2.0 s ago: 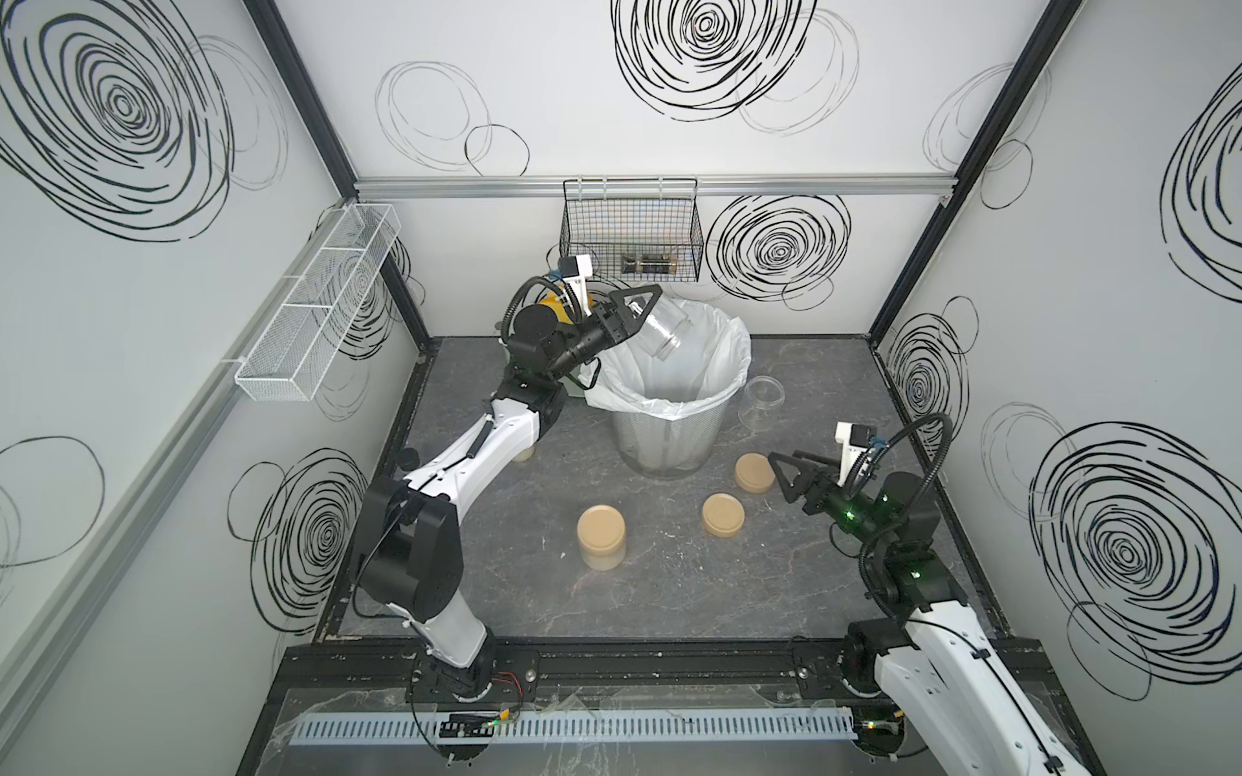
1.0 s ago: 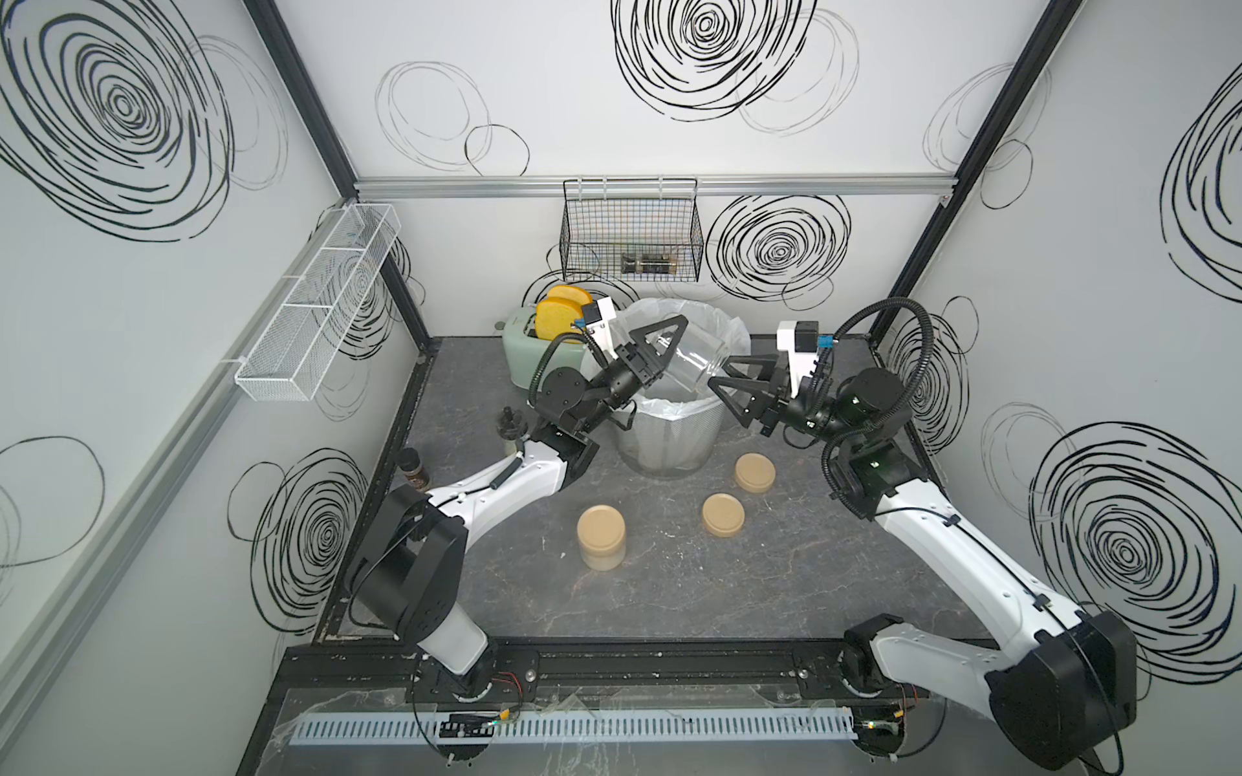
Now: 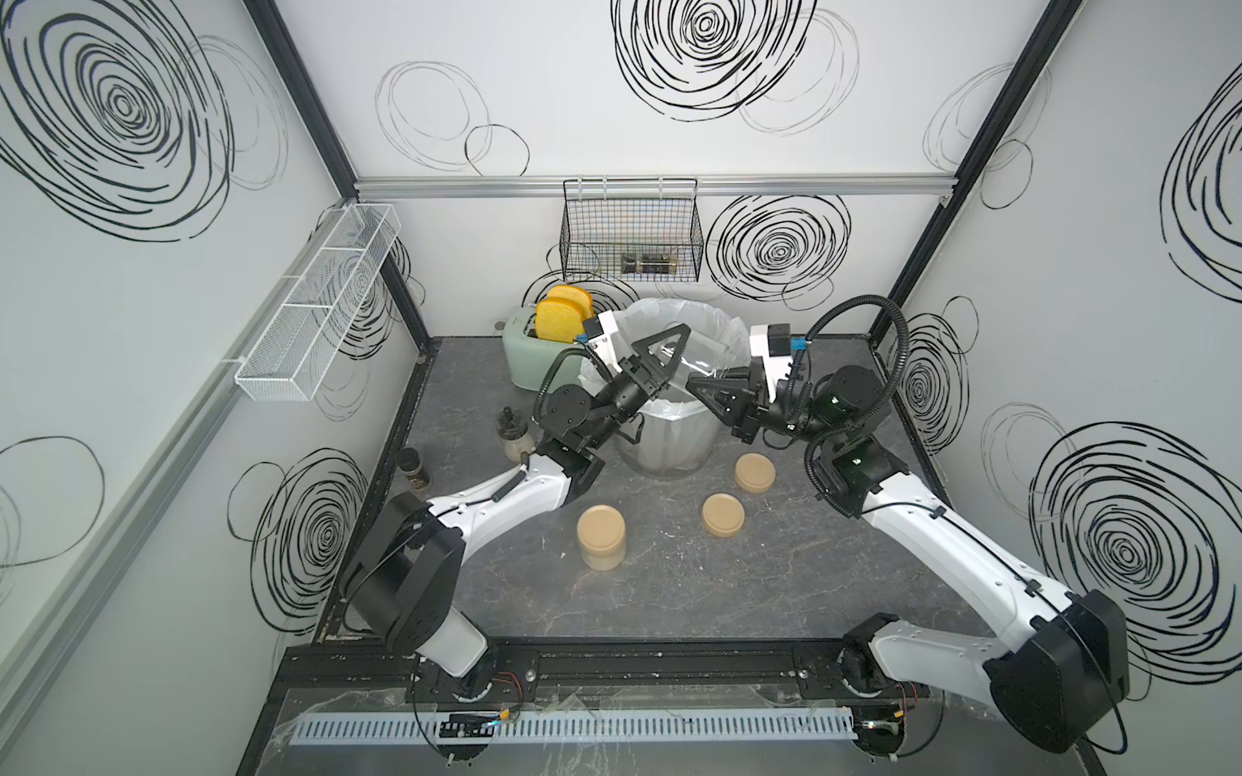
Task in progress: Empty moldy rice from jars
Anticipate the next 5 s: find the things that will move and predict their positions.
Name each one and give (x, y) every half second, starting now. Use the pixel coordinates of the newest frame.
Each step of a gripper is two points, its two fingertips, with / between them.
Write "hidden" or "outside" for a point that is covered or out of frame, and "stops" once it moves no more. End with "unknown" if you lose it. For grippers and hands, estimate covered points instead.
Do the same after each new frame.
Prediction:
small empty clear jar: (697, 361) (714, 358) (748, 376) (703, 440) (686, 489) hidden hidden hidden hidden (679, 526) (679, 526)
robot's left gripper: (687, 342)/(690, 330) (627, 334)/(635, 327) (563, 348)/(595, 347) (546, 383)/(581, 379) (541, 392)/(577, 386) (538, 396)/(574, 390) (538, 399)/(574, 392) (537, 398)/(573, 392) (536, 398)/(572, 392) (525, 404)/(562, 396) (500, 409)/(537, 396)
robot's right gripper: (690, 380)/(692, 375) (704, 375)/(707, 371) (740, 395)/(743, 391) (686, 481)/(689, 475) (661, 533)/(663, 528) (661, 548)/(664, 542) (665, 554)/(670, 543) (662, 557)/(673, 533) (660, 546)/(674, 519) (651, 529)/(665, 497) (614, 538)/(628, 499)

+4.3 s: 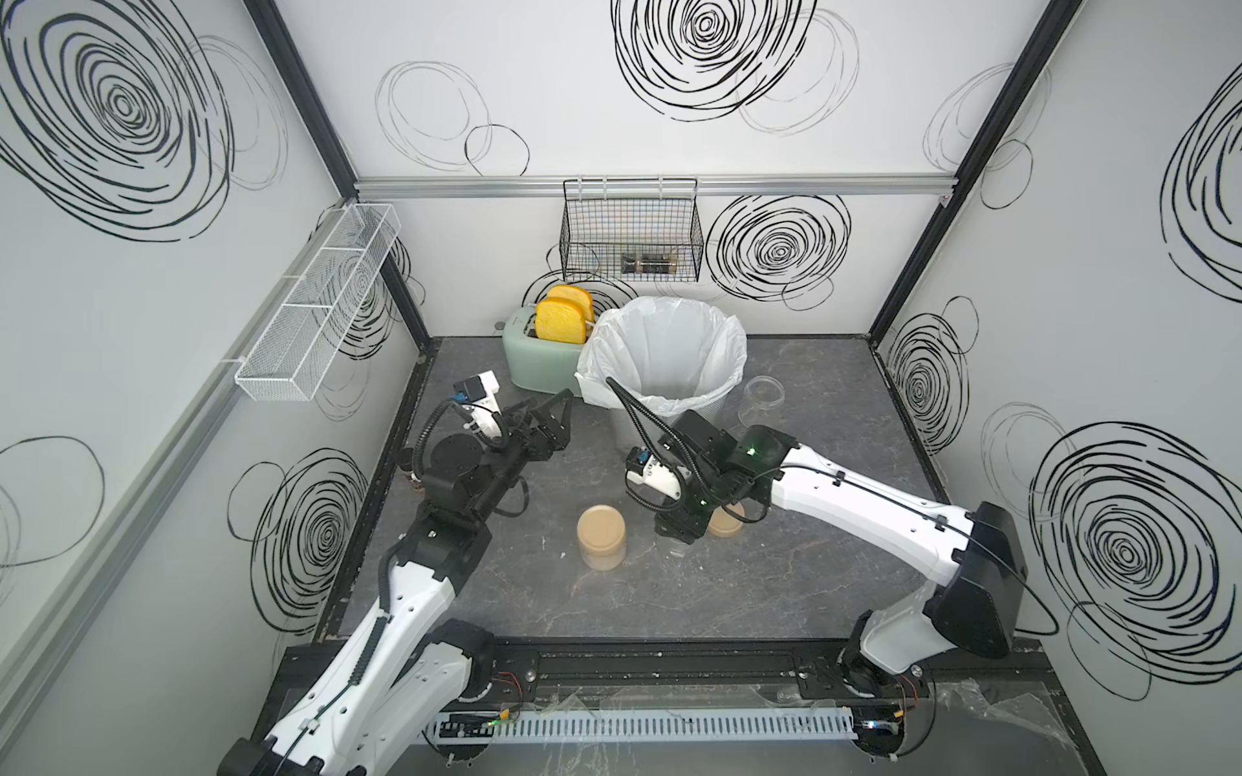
large glass jar of rice: (602, 541) (602, 541) (602, 541) (602, 541) (601, 541) (599, 541) (601, 537) (614, 517) (628, 497) (664, 473) (682, 465)
large tan jar lid: (602, 528) (602, 528) (602, 528) (602, 528) (600, 528) (597, 528) (600, 523) (624, 501) (647, 480) (688, 455) (707, 445)
robot's left gripper: (533, 400)/(569, 392) (512, 408)/(549, 397) (497, 411)/(533, 397) (494, 411)/(529, 396) (498, 419)/(531, 404) (498, 420)/(531, 404) (498, 420)/(531, 404) (499, 419)/(532, 405) (522, 417)/(561, 420) (602, 426)/(635, 470) (658, 446)/(685, 503)
robot's right gripper: (659, 533)/(673, 503) (625, 535)/(639, 497) (600, 540)/(616, 498) (592, 550)/(608, 506) (591, 550)/(606, 507) (587, 551)/(603, 507) (588, 558)/(606, 512) (590, 547)/(609, 508) (618, 507)/(636, 470) (685, 459)/(702, 434) (690, 463)/(703, 440)

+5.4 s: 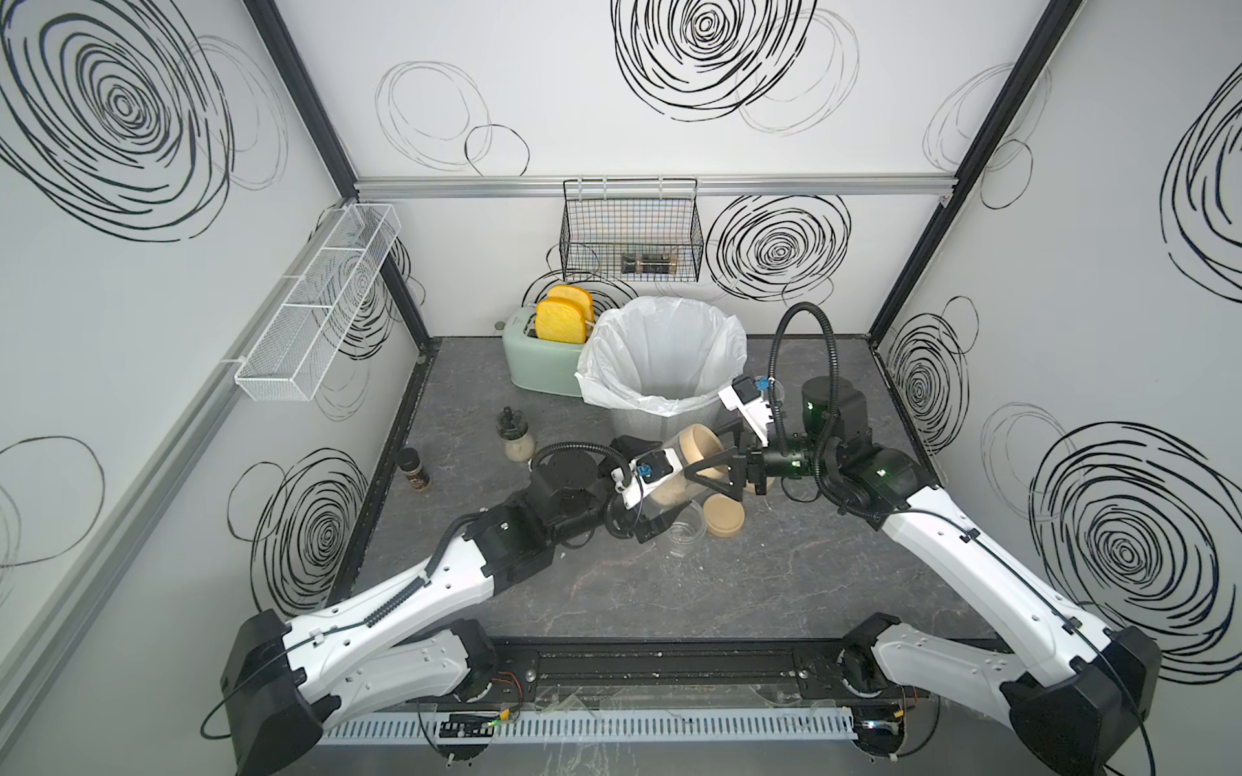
large glass jar of rice: (677, 473) (671, 475) (667, 473) (657, 468) (651, 464) (653, 464) (653, 465) (656, 473) (653, 472) (645, 461) (637, 451)
large tan jar lid: (702, 452) (697, 456) (689, 454) (676, 446) (668, 439) (671, 440) (671, 442) (674, 445) (669, 442) (658, 433) (647, 425)
robot's left gripper: (659, 444)/(687, 500) (661, 444)/(690, 500) (661, 448)/(690, 497) (644, 442)/(677, 486) (643, 440)/(677, 484) (640, 438)/(675, 481) (646, 442)/(677, 487) (666, 453)/(677, 499) (680, 469)/(672, 515) (678, 464)/(672, 511) (665, 448)/(663, 498)
robot's right gripper: (685, 472)/(694, 446) (678, 479)/(685, 449) (675, 479)/(683, 446) (679, 473)/(689, 437) (673, 451)/(688, 423) (659, 453)/(675, 428) (659, 453)/(672, 430) (668, 464)/(665, 423) (682, 481)/(660, 430) stops

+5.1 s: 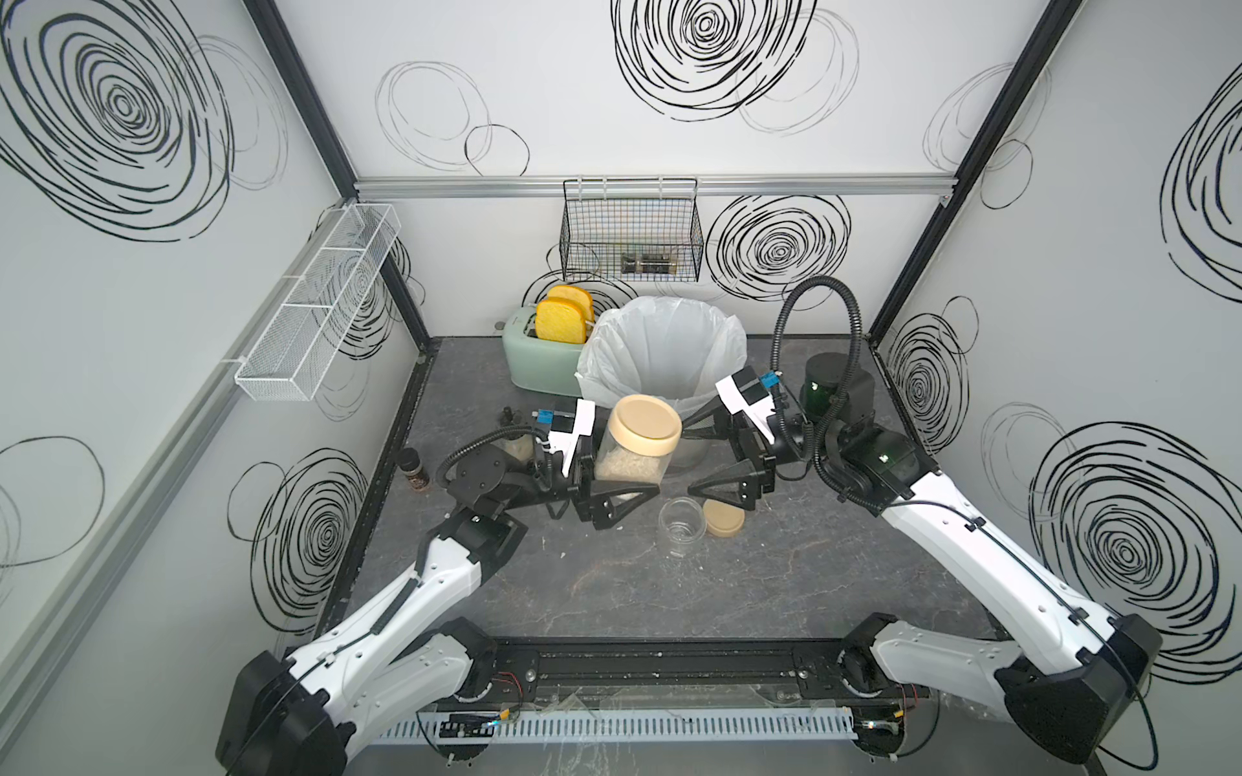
large glass jar of rice: (635, 448) (631, 447) (642, 454) (648, 461) (650, 470) (653, 479) stops
large tan jar lid: (644, 423) (642, 423) (654, 430) (662, 435) (667, 442) (672, 449) stops
robot's left gripper: (653, 436)/(658, 486) (614, 424)/(651, 463) (625, 430)/(666, 472) (627, 427)/(669, 469) (633, 429)/(672, 472) (663, 456)/(675, 506) (679, 477)/(669, 530) stops
robot's right gripper: (689, 488)/(673, 433) (687, 462)/(690, 416) (655, 445)/(670, 407) (647, 440)/(665, 405) (645, 442)/(657, 410) (661, 470)/(655, 423) (674, 495)/(652, 434) (674, 497)/(652, 435) (677, 491)/(657, 429) (680, 494)/(652, 433) (679, 485)/(659, 422)

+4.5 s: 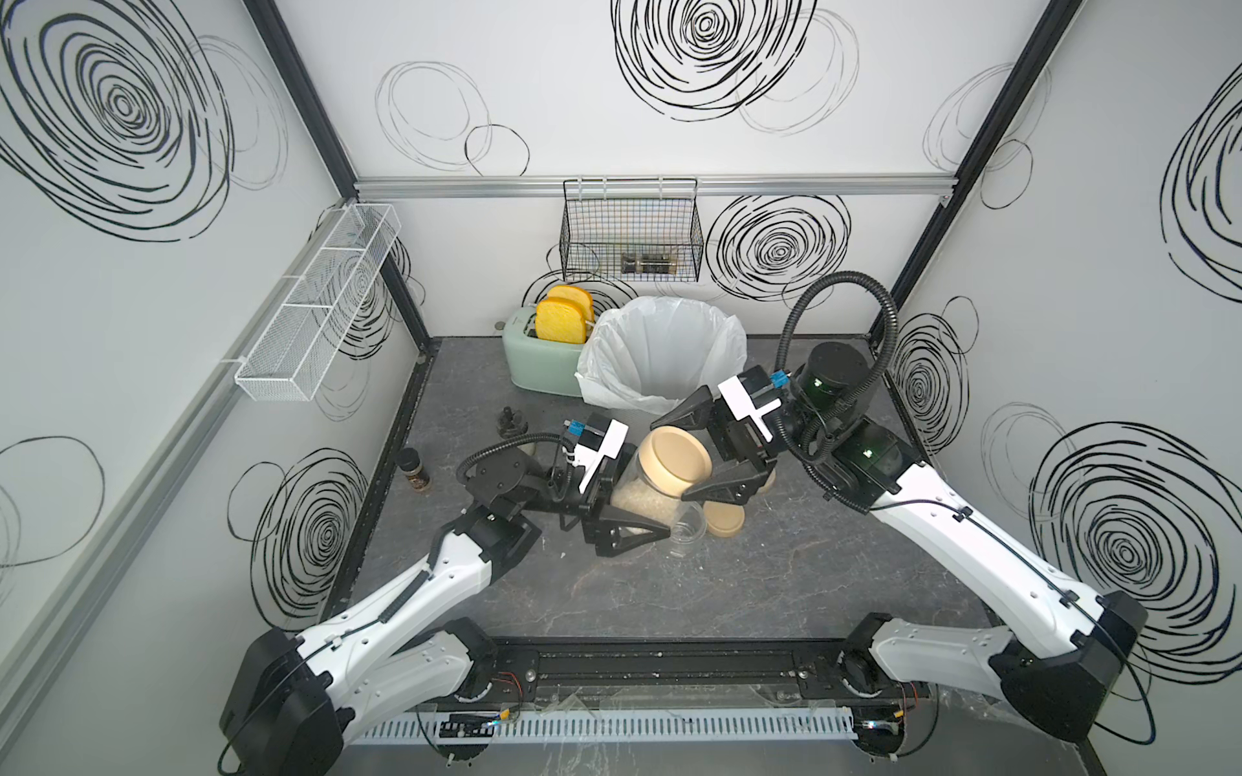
large glass jar of rice: (656, 487) (656, 481) (646, 472) (636, 465) (628, 463) (620, 466) (620, 468) (623, 465) (623, 457) (623, 450) (620, 403)
large tan jar lid: (673, 460) (677, 454) (692, 437) (745, 420) hidden hidden hidden (794, 446) stops
robot's left gripper: (680, 477)/(670, 529) (679, 471)/(671, 523) (671, 459)/(666, 512) (659, 451)/(655, 506) (649, 446)/(646, 504) (643, 450)/(640, 509) (641, 451)/(639, 511) (645, 452)/(644, 507) (642, 444)/(643, 499) (641, 439)/(645, 493) (630, 391)/(641, 442)
robot's right gripper: (680, 494)/(652, 433) (679, 485)/(659, 422) (691, 468)/(679, 405) (726, 440)/(734, 391) (785, 436)/(816, 429) (794, 449)/(827, 457) (776, 440)/(810, 444) (774, 439)/(813, 443) (791, 416)/(834, 424) (781, 442)/(819, 441) (772, 428)/(802, 399)

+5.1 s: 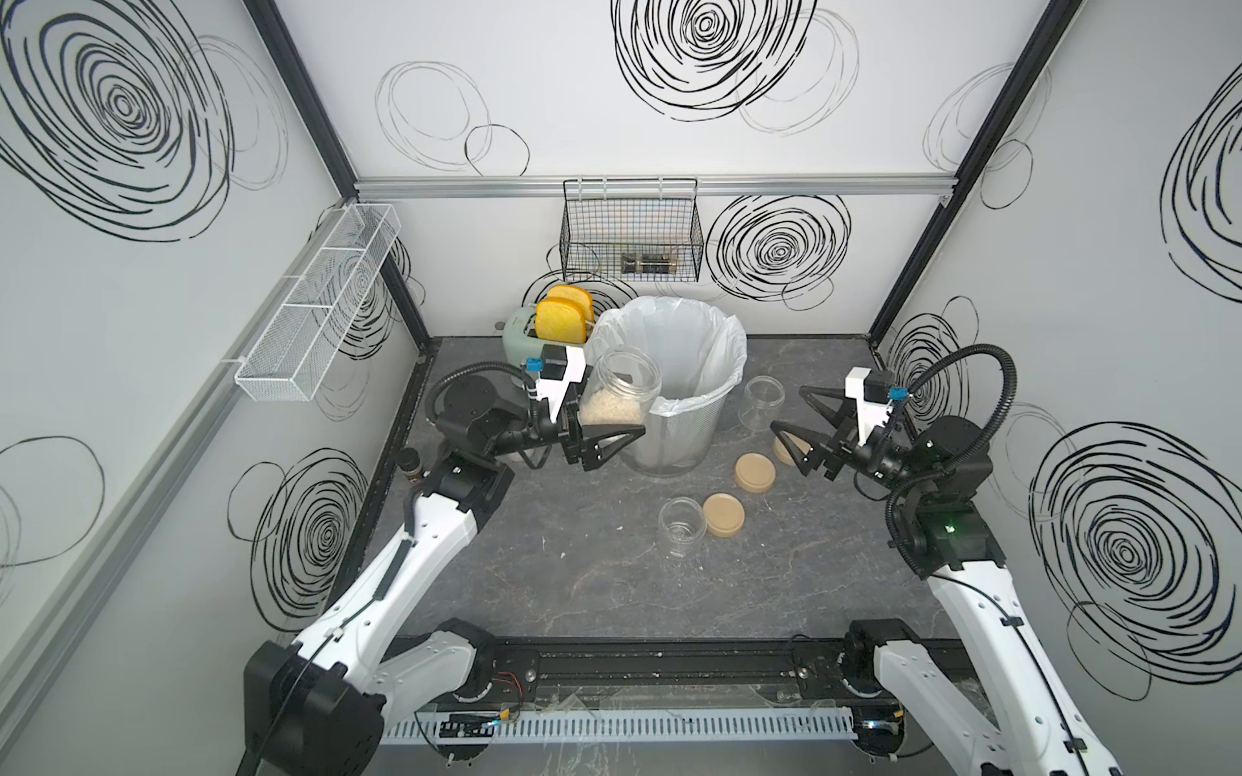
large glass jar of rice: (619, 392) (634, 353) (649, 323) (658, 331) (664, 340) (665, 337) (670, 331) (674, 326) stops
robot's left gripper: (630, 379)/(643, 427) (648, 318)/(664, 355) (651, 313)/(670, 353) (658, 320)/(675, 362) (658, 315)/(675, 365) (645, 315)/(665, 367) (655, 302)/(670, 354) (653, 300)/(665, 349) (635, 287)/(671, 336) (614, 275)/(646, 270) (644, 333)/(643, 297)
robot's right gripper: (772, 422)/(799, 390) (729, 343)/(739, 310) (688, 338)/(692, 306) (662, 352)/(665, 326) (658, 355)/(659, 343) (659, 359)/(660, 350) (669, 351)/(669, 343) (676, 341)/(678, 336) stops

